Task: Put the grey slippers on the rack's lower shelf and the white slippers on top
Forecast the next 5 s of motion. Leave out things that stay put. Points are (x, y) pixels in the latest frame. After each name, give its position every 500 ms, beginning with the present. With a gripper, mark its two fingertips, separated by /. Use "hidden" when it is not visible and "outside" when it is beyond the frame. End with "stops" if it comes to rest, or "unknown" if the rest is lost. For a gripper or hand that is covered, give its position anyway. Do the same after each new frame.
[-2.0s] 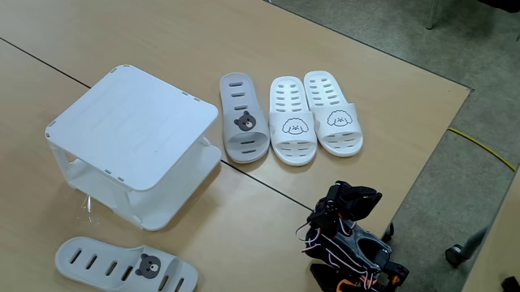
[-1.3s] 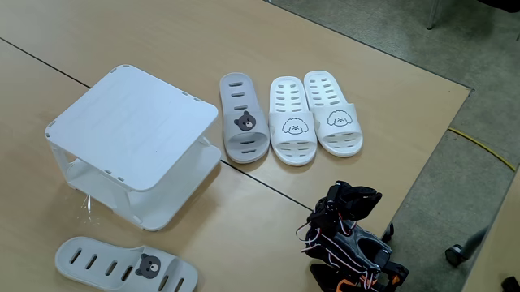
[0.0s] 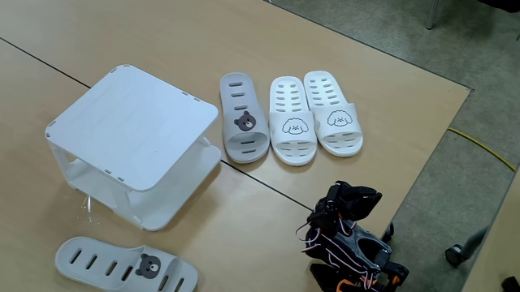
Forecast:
grey bear slipper: (127, 266) (127, 266) (127, 266) (127, 266) (127, 266) (127, 266) (127, 266) (126, 268) (153, 252) (190, 222) (181, 203)
gripper: (378, 188)/(378, 188) (302, 149)/(302, 149) (229, 176)/(229, 176) (208, 272)/(208, 273) (177, 274)/(180, 280) (163, 261)/(168, 271) (148, 266)/(152, 276) (137, 264)/(138, 267) (161, 237)/(161, 238) (210, 200)/(210, 201) (194, 188)/(194, 189)

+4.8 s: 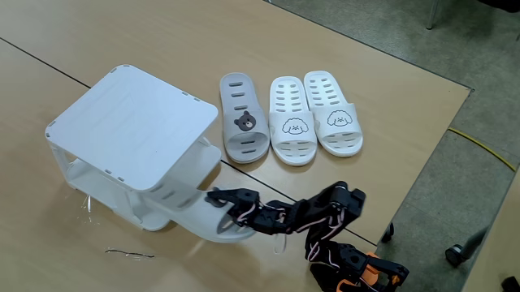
grey bear slipper: (191, 208) (160, 195) (135, 186) (130, 188) (132, 189) stops
gripper: (208, 194)/(208, 194) (169, 186)/(169, 186) (139, 168)/(139, 168) (135, 169)/(137, 183) (154, 181)/(157, 195) (193, 170)/(192, 172) (223, 188)/(223, 188) (248, 172)/(248, 173) (243, 147)/(243, 150) (245, 135)/(242, 144) (242, 124)/(240, 134)

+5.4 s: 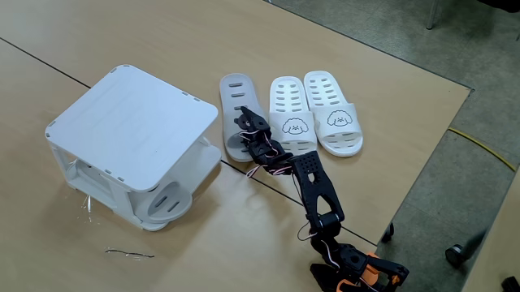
grey bear slipper: (243, 118) (249, 127) (255, 137) (261, 147) (248, 159) (235, 171) (223, 182) (197, 170) (171, 153) (163, 148) (164, 149)
gripper: (242, 109)/(240, 118) (246, 99)/(246, 99) (269, 95)/(269, 95) (267, 137)/(267, 137) (248, 150)/(248, 150) (241, 159)/(241, 159) (229, 173)/(229, 173) (202, 160)/(202, 160) (177, 144)/(177, 144) (172, 137)/(172, 137) (172, 135)/(173, 148)

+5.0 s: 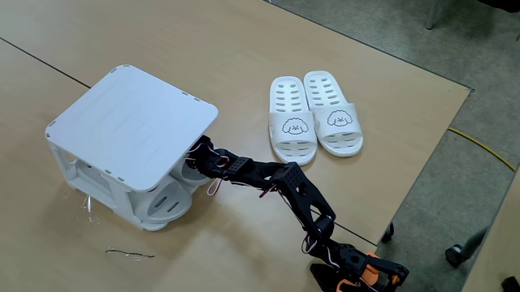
white puppy slipper: (292, 122) (292, 122) (292, 122) (292, 122) (292, 122) (292, 122) (292, 122) (292, 122) (292, 119) (297, 100) (305, 56)
gripper: (172, 135)/(173, 148) (182, 141)/(183, 155) (199, 139)/(200, 153) (255, 109)/(255, 109) (278, 127)/(278, 128) (291, 150)/(291, 150) (299, 144)/(298, 149) (297, 126)/(292, 136) (293, 111)/(290, 118) (301, 87)/(301, 87) (316, 39)/(316, 39)

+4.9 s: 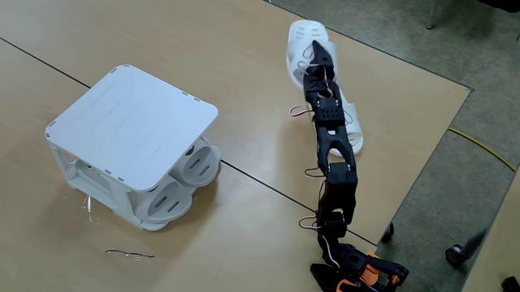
white puppy slipper: (311, 58) (280, 49) (226, 122) (174, 155) (133, 133) (121, 132) (114, 133) stops
gripper: (314, 44)/(313, 44) (288, 41)/(288, 42) (235, 119)/(235, 119) (180, 135)/(180, 136) (136, 117)/(136, 118) (129, 115)/(129, 116) (117, 131)/(118, 141) (121, 131)/(123, 147) (140, 134)/(144, 150) (213, 81)/(211, 88) (251, 123)/(251, 123)

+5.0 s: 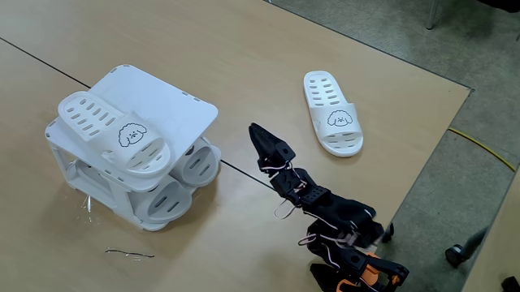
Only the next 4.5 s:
white puppy slipper: (333, 114) (333, 114) (333, 114) (333, 114) (333, 113) (340, 98) (355, 70) (358, 36) (299, 64) (227, 106)
gripper: (251, 123)/(251, 123) (286, 151)/(286, 151) (353, 142)/(351, 147) (356, 125)/(353, 130) (341, 116)/(338, 122) (341, 98)/(340, 99) (369, 58)/(369, 58) (378, 32)/(377, 33) (308, 61)/(308, 61) (249, 97)/(248, 98)

